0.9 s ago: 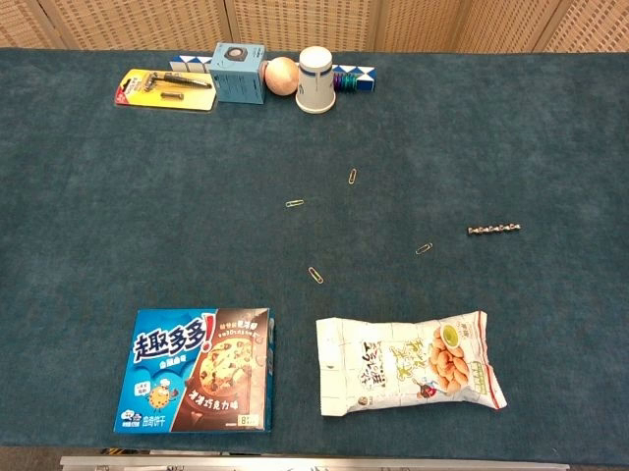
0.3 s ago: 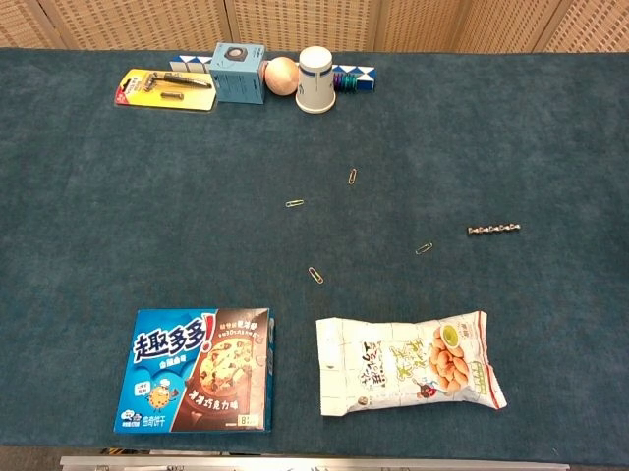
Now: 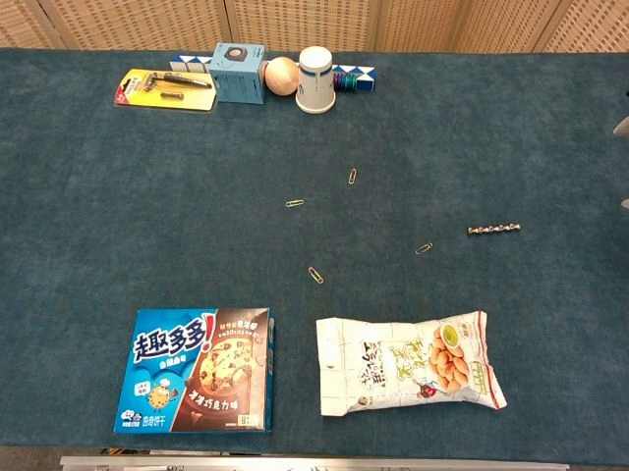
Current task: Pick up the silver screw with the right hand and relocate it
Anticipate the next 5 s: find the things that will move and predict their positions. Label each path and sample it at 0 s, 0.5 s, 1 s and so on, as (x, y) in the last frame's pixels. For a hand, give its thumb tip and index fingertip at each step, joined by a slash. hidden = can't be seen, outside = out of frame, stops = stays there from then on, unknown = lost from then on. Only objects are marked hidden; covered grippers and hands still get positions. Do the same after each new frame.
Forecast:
silver screw-like rod: (493, 229) (493, 229) (493, 229) (493, 229) (493, 229) (493, 229) (493, 229) (494, 229) (495, 229) (490, 222) (470, 223)
right robot hand: (623, 203)/(615, 132) (569, 197)/(556, 152) (537, 216)/(522, 184) (524, 232)/(511, 205) (515, 237)/(505, 215) (513, 236)/(505, 217) (511, 235)/(504, 219) (509, 235)/(504, 222) (509, 233)/(506, 222) (507, 224)/(504, 214) (488, 224)/(484, 213)

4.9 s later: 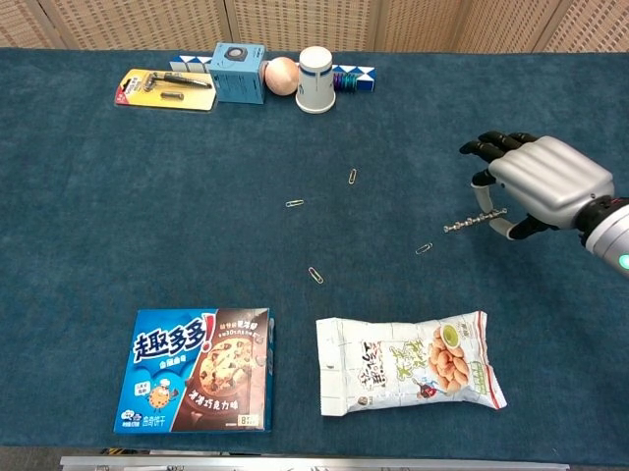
silver screw-like rod: (475, 221) (453, 234) (436, 212) (411, 188) (391, 171) (374, 164) (379, 158) (425, 161) (461, 184) (464, 195) (464, 195)
metal paper clip: (424, 248) (428, 248) (410, 227) (387, 203) (369, 186) (353, 179) (356, 172) (400, 174) (435, 194) stops
metal paper clip: (352, 176) (352, 176) (352, 176) (352, 176) (352, 176) (347, 176) (356, 171) (400, 173) (435, 193) stops
right robot hand: (492, 222)/(488, 211) (470, 233)/(464, 223) (453, 211)/(447, 201) (427, 187)/(422, 178) (405, 169)/(401, 161) (388, 162)/(384, 154) (393, 156)/(389, 147) (441, 161)/(436, 152) (476, 186)/(469, 174) (511, 178)/(475, 92) outside

